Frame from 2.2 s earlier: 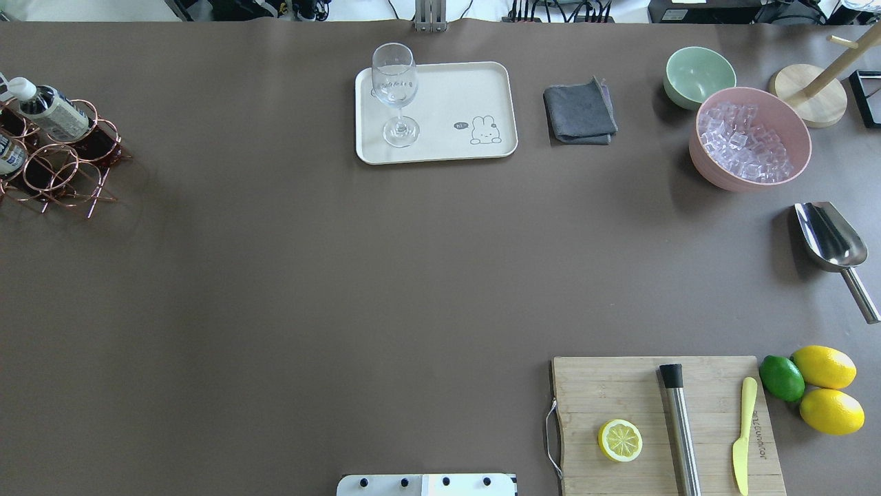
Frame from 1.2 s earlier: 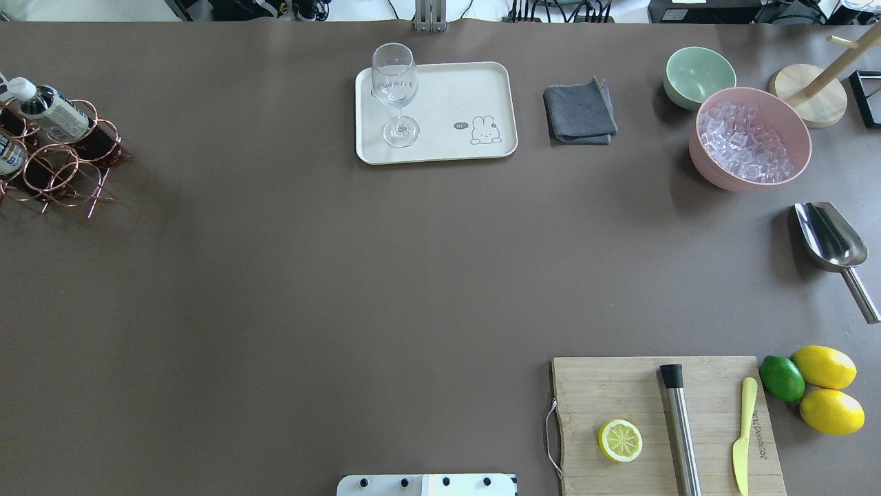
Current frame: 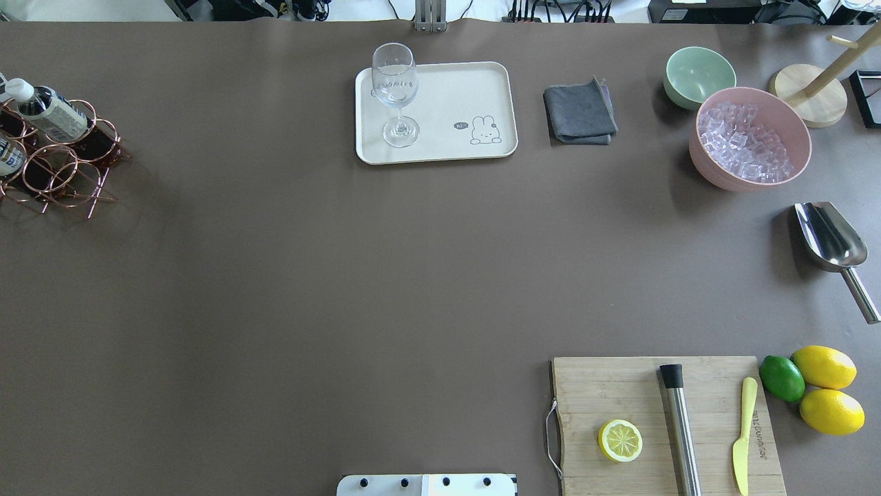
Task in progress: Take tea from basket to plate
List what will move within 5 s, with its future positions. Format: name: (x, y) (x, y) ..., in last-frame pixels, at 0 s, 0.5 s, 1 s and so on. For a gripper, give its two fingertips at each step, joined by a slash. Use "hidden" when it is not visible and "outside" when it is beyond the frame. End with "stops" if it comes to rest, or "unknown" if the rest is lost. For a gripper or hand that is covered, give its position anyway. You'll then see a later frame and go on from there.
copper wire basket: (44, 153) (30, 154) (16, 156) (16, 157) (46, 157) (83, 155) (142, 155) (218, 176) (297, 209) (375, 238) (412, 256)
tea bottle with white cap: (66, 123) (48, 120) (30, 116) (32, 114) (77, 113) (128, 112) (198, 114) (277, 135) (350, 162) (419, 188) (456, 211)
tea bottle with white cap: (7, 158) hidden hidden hidden hidden (63, 168) (130, 169) (209, 188) (296, 220) (375, 251) (413, 275)
tea bottle with white cap: (0, 121) hidden hidden hidden hidden (12, 128) (80, 117) (163, 134) (236, 173) (307, 212) (345, 236)
robot's left gripper: outside outside outside outside outside outside (45, 47)/(43, 64) (146, 69)/(146, 86) (255, 112)/(257, 129) (337, 150)/(343, 167) (398, 186)/(405, 202)
robot's right gripper: outside outside outside outside outside outside outside (821, 151)/(874, 138) (781, 125)/(829, 108) (730, 100)/(775, 80) (686, 119)/(725, 92)

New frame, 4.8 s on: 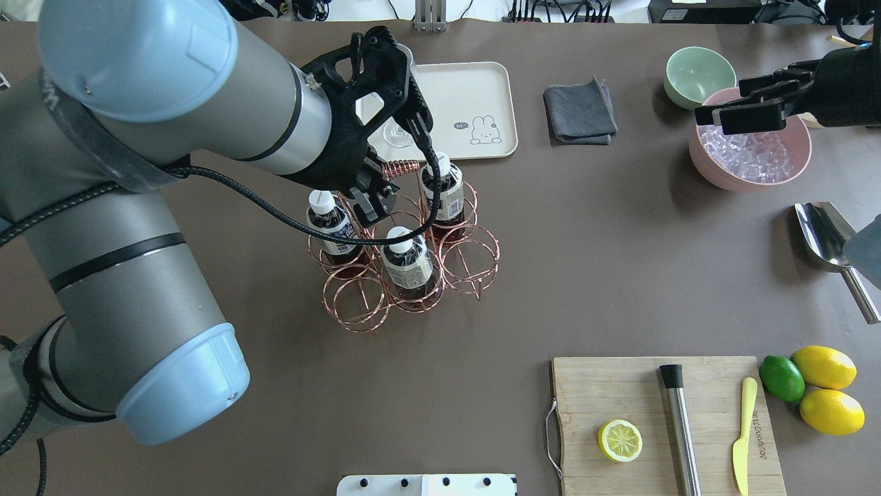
copper wire basket: (406, 248) (425, 272) (420, 267) (392, 227) (363, 242) (374, 244) (376, 244) stops
tea bottle with white cap: (446, 200) (477, 234) (474, 232) (446, 192) (419, 208) (432, 214) stops
tea bottle with white cap: (409, 266) (423, 293) (417, 288) (390, 248) (362, 259) (372, 258) (374, 259) (375, 259) (378, 265) stops
tea bottle with white cap: (336, 231) (364, 244) (363, 238) (337, 199) (309, 209) (326, 214) (325, 215) (325, 215) (321, 223) stops
robot's left gripper: (388, 178)/(395, 195) (404, 189)/(407, 207) (402, 181)/(403, 200) (378, 151)/(379, 169) (350, 154)/(351, 172) (366, 178)/(366, 195) (381, 198)/(382, 215) (381, 197)/(383, 214) (377, 190)/(379, 207) stops
robot's right gripper: (696, 115)/(737, 89) (682, 122)/(719, 94) (639, 149)/(676, 119) (550, 168)/(591, 139) (527, 169)/(570, 140) (513, 173)/(556, 145) (475, 151)/(523, 124) (452, 165)/(501, 137) (440, 166)/(490, 138) (426, 178)/(477, 149) (405, 180)/(456, 153)

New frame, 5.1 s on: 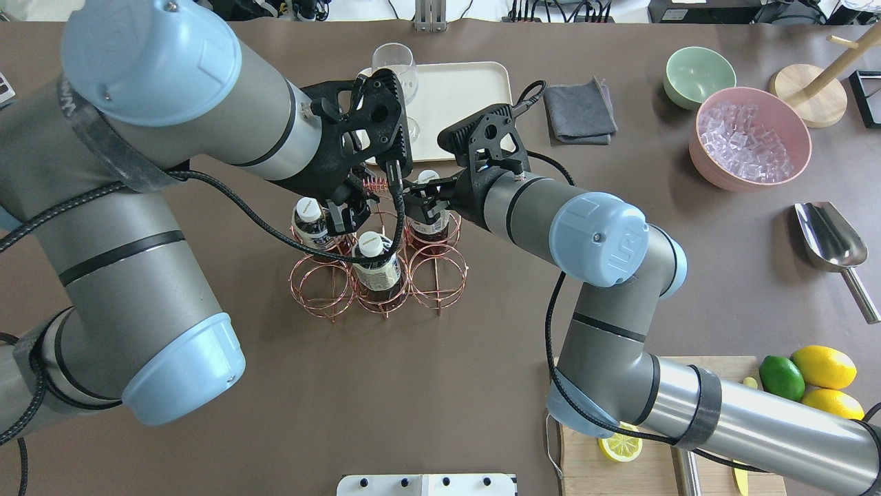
copper wire basket: (380, 249) (380, 249) (380, 249) (380, 249) (380, 249) (380, 249) (381, 249) (396, 239) (363, 214) (294, 171) (198, 148)
tea bottle with white cap: (429, 211) (430, 210) (432, 208) (439, 196) (446, 181) (476, 144) (527, 100) (543, 60) (513, 31) (482, 3) (472, 23)
tea bottle with white cap: (380, 270) (380, 270) (380, 270) (380, 270) (380, 270) (380, 270) (381, 269) (393, 260) (362, 233) (291, 188) (192, 167)
tea bottle with white cap: (318, 229) (318, 229) (318, 229) (318, 229) (318, 229) (318, 229) (319, 228) (334, 224) (300, 202) (224, 161) (124, 135)
robot's left gripper: (374, 189)/(376, 206) (374, 188)/(376, 206) (374, 189)/(376, 206) (374, 189)/(376, 206) (374, 189)/(376, 206) (374, 188)/(376, 206) (373, 187)/(375, 204) (364, 171)/(366, 189) (334, 138)/(337, 155) (236, 84)/(240, 100) (114, 60)/(117, 76)
robot's right gripper: (404, 184)/(454, 157) (406, 185)/(441, 166) (415, 178)/(433, 168) (423, 151)/(441, 141) (429, 132)/(449, 122) (464, 82)/(485, 73) (525, 30)/(546, 23) outside outside outside outside

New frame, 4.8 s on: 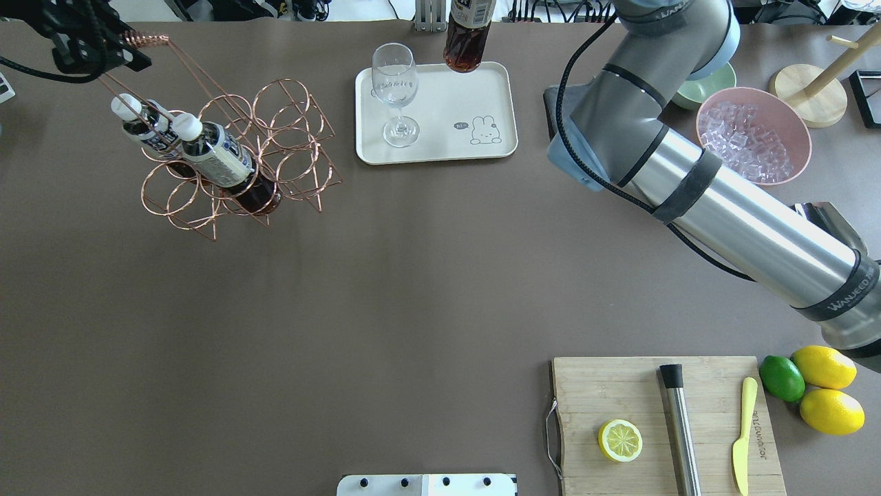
copper wire basket: (234, 146) (123, 152) (80, 150) (44, 147) (47, 142) (48, 150) (47, 147) (50, 156) (55, 152) stops
tea bottle with white cap: (471, 17) (476, 36) (476, 54) (476, 72) stops
tea bottle with white cap: (229, 165) (115, 170) (59, 166) (11, 161) (15, 154) (16, 163) (15, 158) (19, 165) stops
tea bottle with white cap: (160, 136) (50, 133) (21, 125) (0, 117) (0, 113) (0, 123) stops
robot's left gripper: (151, 59)/(155, 75) (40, 62)/(40, 77) outside outside outside outside outside outside outside outside outside
robot's right gripper: outside outside (471, 8)/(489, 3) (470, 23)/(487, 18) (470, 26)/(487, 21) (467, 30)/(485, 24) (460, 31)/(497, 20) (455, 5)/outside (547, 11)/outside (713, 49)/(779, 36) (864, 128)/outside

